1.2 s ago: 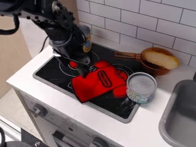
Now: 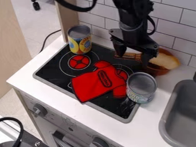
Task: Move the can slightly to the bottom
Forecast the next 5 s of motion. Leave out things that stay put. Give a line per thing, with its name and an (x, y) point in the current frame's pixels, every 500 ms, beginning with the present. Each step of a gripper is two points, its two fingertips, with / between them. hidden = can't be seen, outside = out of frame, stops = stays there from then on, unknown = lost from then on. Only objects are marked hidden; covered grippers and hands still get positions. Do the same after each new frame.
light blue tuna can: (141, 88) (141, 89) (140, 90) (140, 90) (136, 97) (132, 102) (129, 106) (128, 109) (126, 112) stops
black robot gripper: (120, 57)/(144, 68) (124, 64)/(148, 73) (127, 70)/(152, 79) (131, 76)/(156, 85) (128, 83)/(153, 93) (124, 85)/(150, 96) (121, 89)/(147, 100) (120, 92)/(146, 104) (118, 94)/(145, 105) (117, 75)/(144, 86) (89, 64)/(115, 73)

